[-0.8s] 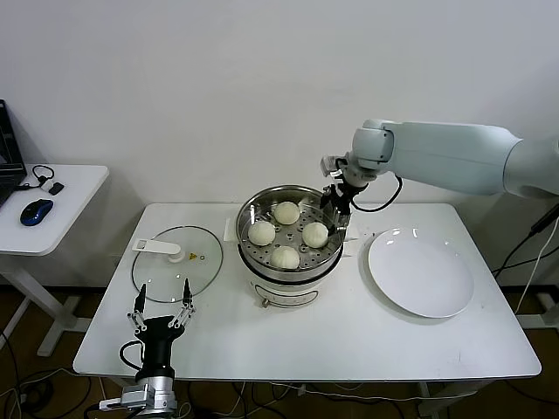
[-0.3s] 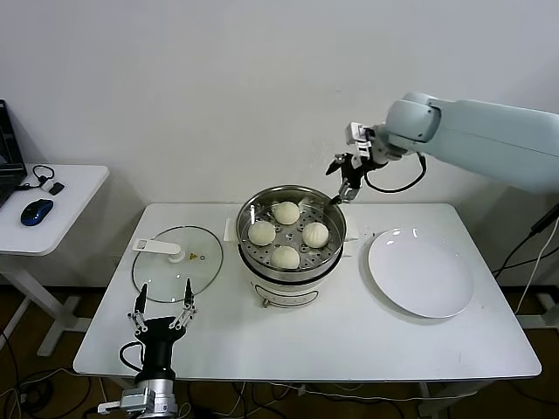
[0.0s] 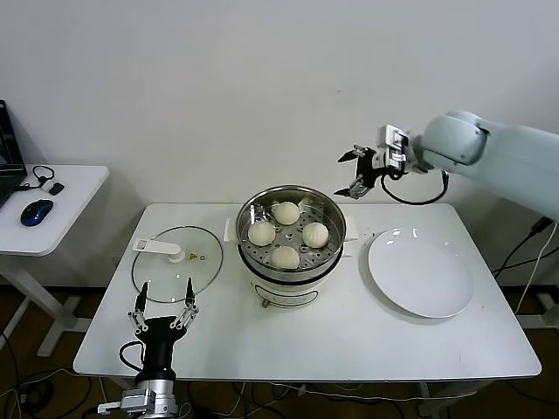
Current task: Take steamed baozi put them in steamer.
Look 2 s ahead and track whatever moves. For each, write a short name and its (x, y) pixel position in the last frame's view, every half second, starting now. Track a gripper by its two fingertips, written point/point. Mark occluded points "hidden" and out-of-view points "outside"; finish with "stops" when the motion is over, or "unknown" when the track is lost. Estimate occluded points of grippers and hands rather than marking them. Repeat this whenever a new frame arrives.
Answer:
robot's left gripper: (144, 280)/(187, 275) (143, 281)/(186, 277) (146, 286)/(188, 283) stops
robot's right gripper: (337, 166)/(332, 198) (336, 151)/(316, 184) (373, 163)/(337, 182) (423, 285)/(385, 288) (443, 314)/(402, 310)

